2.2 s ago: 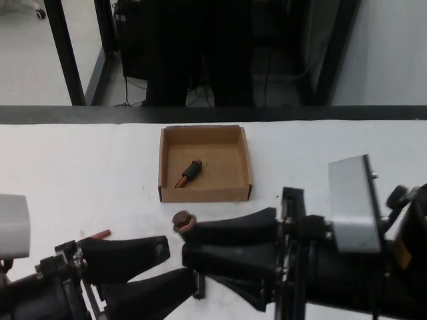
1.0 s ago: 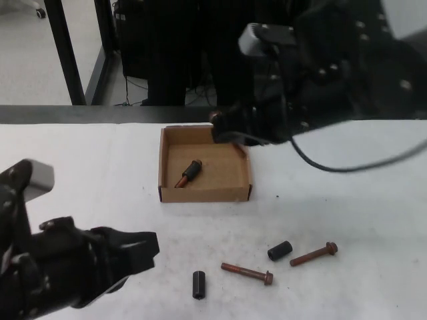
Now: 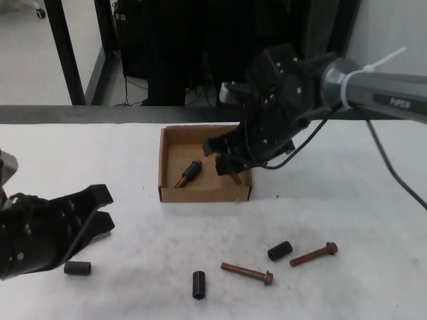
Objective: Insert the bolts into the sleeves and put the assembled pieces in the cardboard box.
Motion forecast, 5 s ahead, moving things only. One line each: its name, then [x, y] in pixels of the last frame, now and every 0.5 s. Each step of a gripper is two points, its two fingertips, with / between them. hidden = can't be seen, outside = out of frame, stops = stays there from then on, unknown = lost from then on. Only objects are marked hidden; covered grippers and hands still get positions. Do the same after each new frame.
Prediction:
bolt with black sleeve: [227, 168] [224, 159] [217, 168] [209, 178] stops
robot's left gripper: [104, 224]/[105, 224] [117, 209]/[118, 208] [117, 218]/[118, 217] [73, 203]/[74, 202] [87, 228]/[87, 227] [34, 235]/[34, 234] [70, 228]/[70, 227] [69, 228]/[69, 228] [68, 268]/[86, 237] [70, 279]/[86, 248] [63, 284]/[79, 254]
robot's right gripper: [221, 171]/[232, 170] [221, 160]/[231, 160] [215, 165]/[237, 165] [211, 144]/[230, 146] [213, 102]/[225, 105] [230, 116]/[242, 115] [266, 165]/[277, 163] [274, 178]/[285, 175] [276, 179]/[287, 176] [280, 184]/[292, 182] [285, 222]/[297, 218]

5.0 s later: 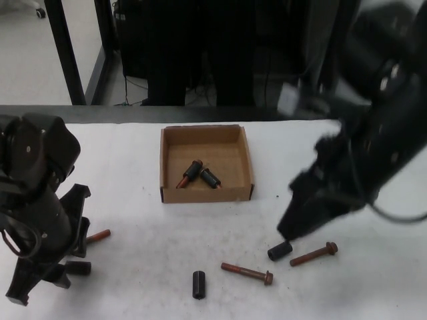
black sleeve: [77, 268] [77, 268] [82, 263] [107, 219] [140, 138] [165, 56] [169, 31] [198, 79] [251, 181] [248, 193] [248, 192]
rusty bolt: [85, 242] [85, 242] [85, 240] [84, 226] [83, 217] [83, 217] [83, 217] [83, 217] hidden hidden hidden
robot's left gripper: [63, 284]/[79, 254] [59, 290]/[76, 260] [70, 279]/[81, 257] [95, 226]/[105, 215] [149, 144]/[161, 137] [157, 54]/[169, 47] [158, 10]/[169, 5] [196, 68]/[208, 75] [251, 164]/[264, 176] [245, 174]/[258, 185] [245, 174]/[258, 185]
robot's right gripper: [285, 222]/[297, 218] [272, 237]/[286, 235] [269, 231]/[283, 231] [289, 251]/[305, 252] [298, 235]/[322, 243] [300, 225]/[324, 245] [324, 239]/[348, 260] [321, 231]/[342, 253] [325, 247]/[345, 270] [314, 245]/[330, 269] [312, 249]/[316, 255]

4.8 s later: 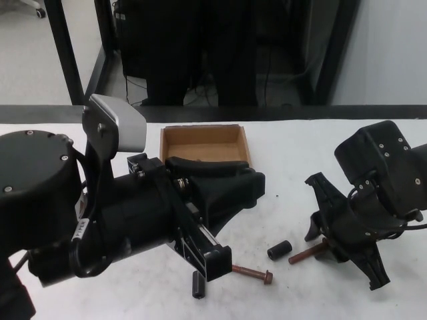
black sleeve: [248, 192] [249, 191] [250, 210] [222, 253] [213, 280] [213, 280] [218, 277] [225, 281] [229, 282] [233, 283] [234, 283]
rusty bolt: [312, 251] [312, 251] [340, 215] [332, 202] [306, 214] [278, 229] [251, 239] [243, 243] [240, 245] [237, 246] [236, 250]
robot's left gripper: [245, 174]/[258, 185] [245, 173]/[259, 183] [253, 184]/[265, 193] [226, 238]/[238, 249] [215, 280]/[227, 298] [210, 268]/[222, 286] [220, 266]/[232, 285] [224, 272]/[237, 292] [228, 263]/[241, 282] [232, 266]/[245, 286] [233, 266]/[247, 283]
robot's right gripper: [309, 241]/[322, 262] [312, 249]/[317, 255] [344, 199]/[351, 203] [344, 142]/[353, 144] [303, 215]/[310, 212] [272, 222]/[280, 218] [250, 229]/[257, 223] [236, 227]/[243, 221] [235, 230]/[242, 224] [233, 238]/[240, 231] [230, 244]/[237, 237]

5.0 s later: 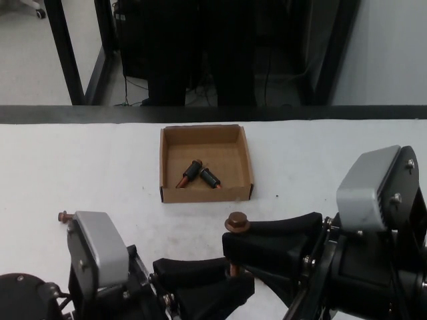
black sleeve: [234, 283] [235, 281] [234, 265] [217, 204] [180, 140] [201, 140] [187, 145] [175, 143] [184, 152] [189, 157] [189, 157]
rusty bolt: [236, 250] [234, 256] [234, 270] [218, 209] [180, 148] [201, 147] [186, 150] [175, 149] [183, 157] [188, 161] [188, 161]
robot's left gripper: [233, 266]/[247, 282] [237, 262]/[250, 274] [235, 254]/[248, 266] [207, 178]/[222, 179] [176, 133]/[191, 131] [200, 133]/[213, 133] [187, 140]/[199, 140] [173, 139]/[184, 138] [178, 149]/[192, 147] [177, 131]/[204, 126] [188, 65]/[214, 58]
robot's right gripper: [230, 244]/[237, 237] [225, 253]/[232, 245] [241, 295]/[266, 264] [315, 281]/[315, 281] outside [284, 309]/[285, 309] [296, 290]/[296, 290] [268, 241]/[290, 247] [274, 239]/[295, 248] [271, 254]/[297, 266] [270, 226]/[290, 250]

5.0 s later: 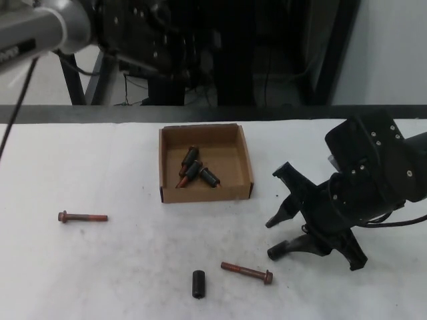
rusty bolt: [83, 217] [83, 217] [83, 217] [83, 217] [83, 217] [83, 217] [96, 224] hidden hidden [150, 245] [150, 245]
black sleeve: [280, 251] [279, 250] [279, 250] [279, 250] [278, 249] [278, 249] [283, 253] [282, 256] [280, 234] [299, 231] [345, 260]
robot's left gripper: [188, 66]/[214, 59] [188, 51]/[216, 43] [193, 32]/[223, 24] [197, 21]/[228, 12] [198, 15]/[229, 5] [185, 23]/[219, 17] [168, 154]/[206, 155] [154, 211]/[189, 221] [153, 201]/[174, 225] [191, 184]/[204, 210] [216, 185]/[222, 207]
robot's right gripper: [270, 226]/[290, 249] [277, 242]/[298, 265] [272, 248]/[294, 271] [267, 240]/[286, 258] [271, 241]/[292, 257] [272, 241]/[293, 257] [281, 247]/[293, 255] [275, 249]/[289, 255] [266, 220]/[281, 223] [296, 216]/[312, 219] [342, 227]/[357, 229]

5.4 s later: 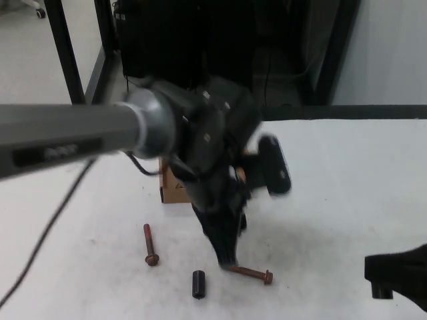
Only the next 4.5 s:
black sleeve: [382, 283] [399, 313] hidden hidden hidden [424, 303] [419, 318] hidden hidden [279, 311]
rusty bolt: [248, 273] [248, 273] [248, 273] [248, 273] [253, 274] [266, 275] [272, 263] [241, 248] [238, 230] [236, 215]
robot's left gripper: [233, 216]/[236, 238] [250, 272]/[252, 301] [264, 257]/[265, 285] [255, 263]/[254, 289] [251, 268]/[251, 286] [274, 272]/[278, 278] [276, 260]/[282, 265] [242, 238]/[249, 239] [238, 213]/[243, 212] [223, 203]/[228, 202]
robot's right gripper: [375, 272]/[389, 272] [389, 300]/[403, 299] [388, 304]/[401, 302] [411, 293]/[423, 290] [411, 294]/[423, 290] [412, 307]/[424, 298] outside/[417, 317] outside/[385, 319] outside/[311, 317] [260, 308]/[270, 295]

